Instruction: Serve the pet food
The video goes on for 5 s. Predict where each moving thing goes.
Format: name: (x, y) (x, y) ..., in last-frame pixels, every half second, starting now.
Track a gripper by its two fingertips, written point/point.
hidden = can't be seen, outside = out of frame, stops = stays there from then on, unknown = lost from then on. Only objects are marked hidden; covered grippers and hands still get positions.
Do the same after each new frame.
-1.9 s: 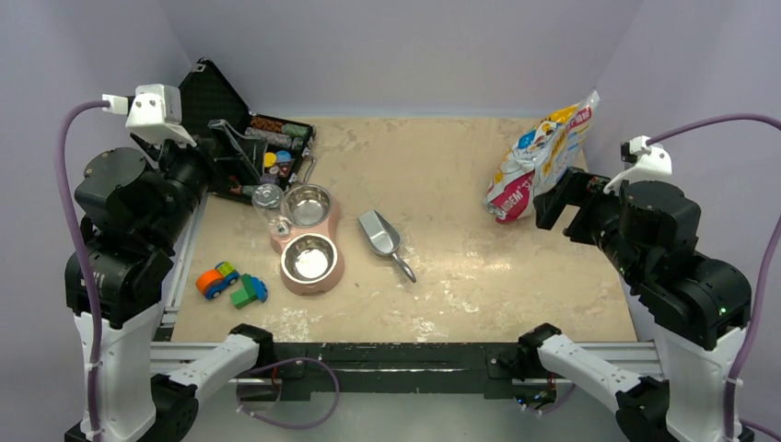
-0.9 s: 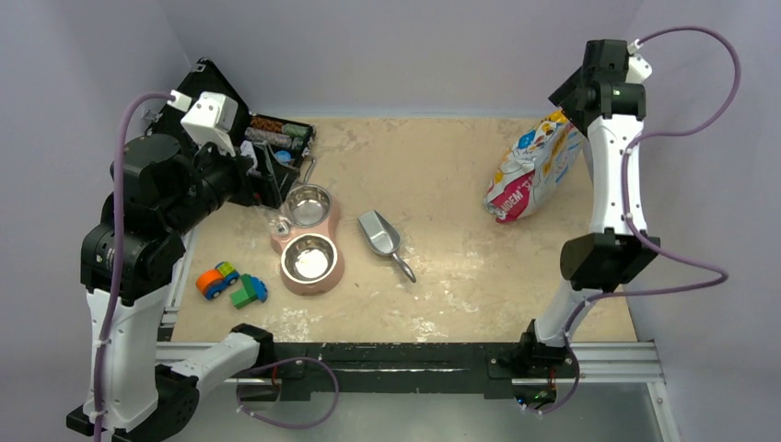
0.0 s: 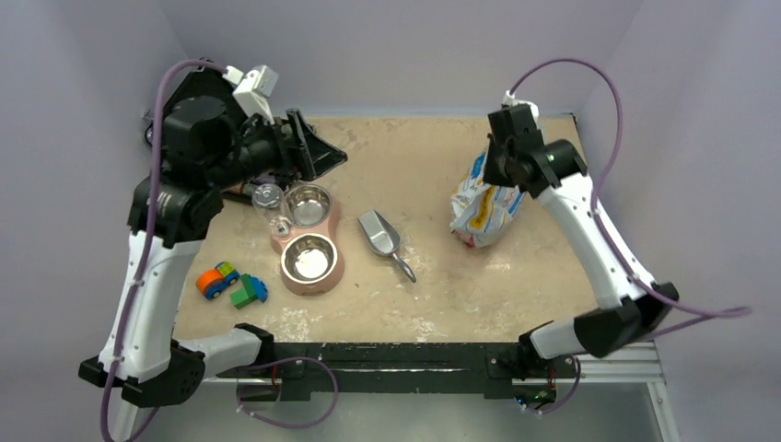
colorful pet food bag: (486, 201) (454, 228) (439, 241) stops
robot's left gripper: (321, 153)/(345, 155) (379, 183)/(396, 175) (420, 180)/(438, 170) (447, 189)/(468, 184) (451, 184)/(468, 181) (459, 197)/(475, 195) stops
robot's right gripper: (491, 176)/(491, 176) (457, 219)/(457, 219) (439, 212)/(456, 213) (465, 205)/(477, 209) (486, 188)/(493, 191) (480, 195)/(487, 197) (475, 200)/(481, 201) (472, 202)/(478, 203) stops

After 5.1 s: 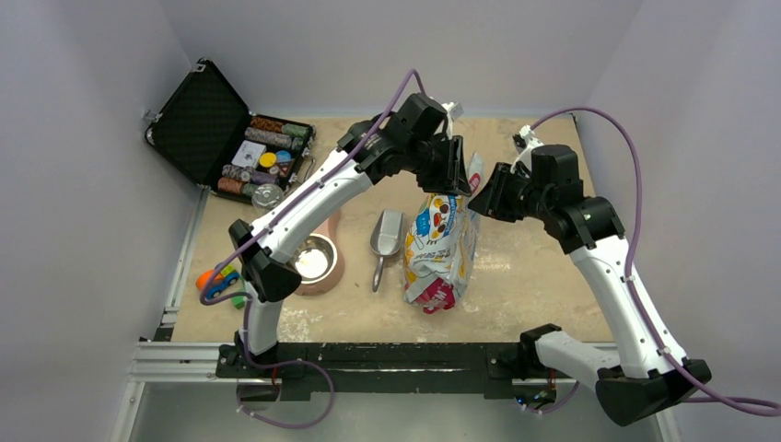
robot's left gripper: (460, 193)/(471, 193) (463, 194)/(467, 194) (464, 195)/(464, 195) (458, 196)/(458, 196) (451, 195)/(462, 195) (449, 193)/(467, 194) (456, 193)/(464, 193) (460, 193)/(460, 193) (459, 192)/(459, 192) (450, 192)/(461, 193) (444, 185)/(458, 186)
robot's right gripper: (470, 205)/(476, 206) (470, 204)/(476, 206) (470, 197)/(476, 199) (472, 195)/(477, 197) (464, 196)/(466, 197) (465, 197)/(465, 197) (466, 197)/(466, 197) (465, 197)/(465, 197) (458, 199)/(463, 201) (459, 209)/(459, 209) (462, 213)/(462, 213)

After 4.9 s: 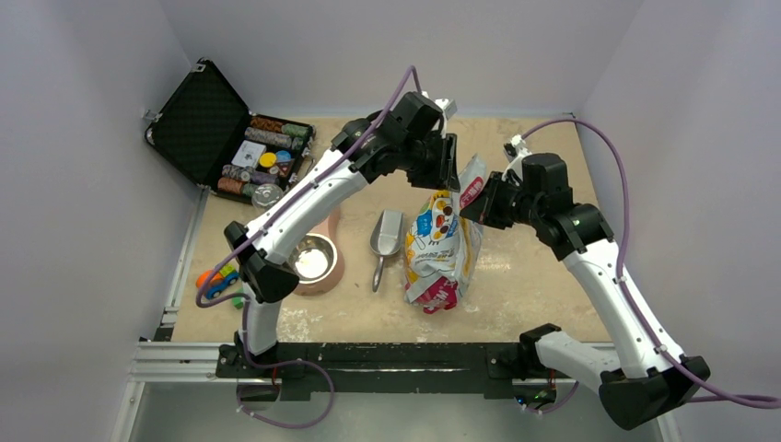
robot's left gripper: (445, 187)/(459, 188) (445, 187)/(453, 187) (453, 196)/(458, 196) (484, 203)/(484, 203) (487, 201)/(487, 201) (457, 189)/(457, 189) (464, 188)/(464, 188) (465, 189)/(465, 189) (465, 189)/(465, 189) (457, 190)/(457, 190) (451, 189)/(451, 189)
robot's right gripper: (462, 213)/(462, 213) (462, 213)/(462, 213) (462, 213)/(462, 213) (486, 207)/(488, 208) (473, 216)/(477, 218) (444, 211)/(449, 213) (463, 199)/(473, 204) (461, 196)/(468, 199) (470, 198)/(470, 198) (462, 198)/(462, 198) (485, 221)/(485, 221)

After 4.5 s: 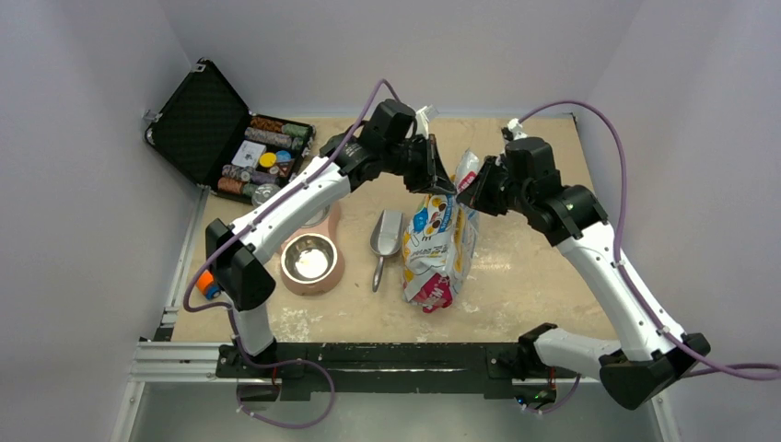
robot's left gripper: (456, 191)/(456, 191) (451, 190)/(451, 190) (456, 191)/(456, 191) (453, 191)/(453, 191) (449, 192)/(449, 192) (445, 193)/(445, 193) (443, 189)/(450, 189) (439, 184)/(462, 183) (449, 197)/(461, 197) (467, 202)/(467, 202) (483, 199)/(483, 199)
robot's right gripper: (461, 198)/(461, 198) (486, 222)/(486, 222) (460, 195)/(475, 197) (455, 196)/(459, 197) (446, 199)/(452, 200) (451, 202)/(451, 202) (485, 218)/(485, 218) (471, 221)/(471, 221) (471, 220)/(471, 220) (470, 217)/(474, 218) (480, 209)/(490, 214)

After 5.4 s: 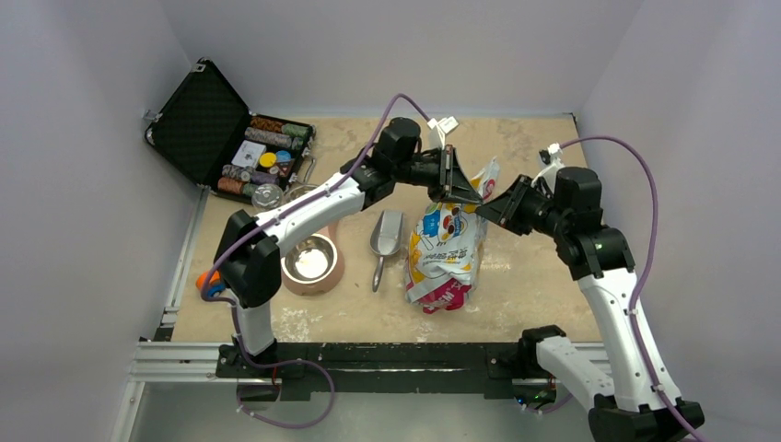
colorful pet food bag: (448, 247) (451, 248) (451, 248) (448, 246) (444, 244) (442, 243) (439, 240) (437, 241) (445, 238) (468, 232) (476, 234)
robot's left gripper: (481, 199)/(481, 199) (476, 195)/(476, 195) (466, 187)/(479, 186) (459, 202)/(478, 202) (454, 191)/(454, 191) (451, 183)/(451, 183) (435, 185)/(435, 185) (433, 186)/(433, 186) (429, 185)/(429, 185) (450, 180)/(450, 180) (416, 212)/(417, 212)
robot's right gripper: (479, 210)/(481, 211) (486, 213)/(490, 215) (483, 216)/(483, 216) (470, 215)/(470, 215) (448, 208)/(458, 210) (442, 201)/(453, 204) (463, 209)/(484, 211) (437, 208)/(452, 202) (463, 213)/(463, 213) (524, 181)/(524, 181) (476, 212)/(476, 212)

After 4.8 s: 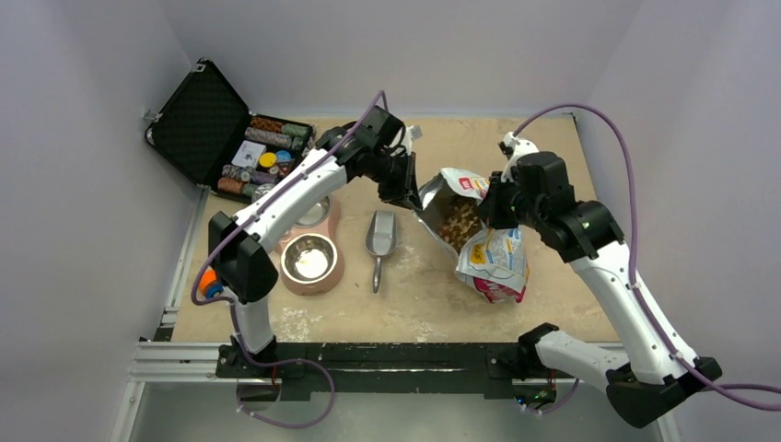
colorful pet food bag: (476, 234) (475, 234) (479, 234) (481, 233) (497, 232) (517, 231) (495, 245) (473, 256) (478, 260) (486, 269) (487, 272)
robot's left gripper: (422, 210)/(422, 210) (412, 212)/(425, 211) (427, 214)/(427, 214) (429, 212)/(429, 212) (405, 205)/(423, 206) (316, 219)/(342, 229) (321, 229)/(346, 241) (338, 245)/(360, 252) (347, 248)/(368, 247) (361, 253)/(388, 247) (355, 274)/(379, 267)
robot's right gripper: (479, 211)/(479, 211) (475, 211)/(475, 211) (476, 209)/(484, 208) (489, 206)/(493, 206) (517, 200)/(517, 200) (568, 194)/(568, 194) (492, 197)/(492, 197) (471, 222)/(471, 222) (440, 247)/(440, 247) (481, 257)/(481, 257) (482, 262)/(482, 262)

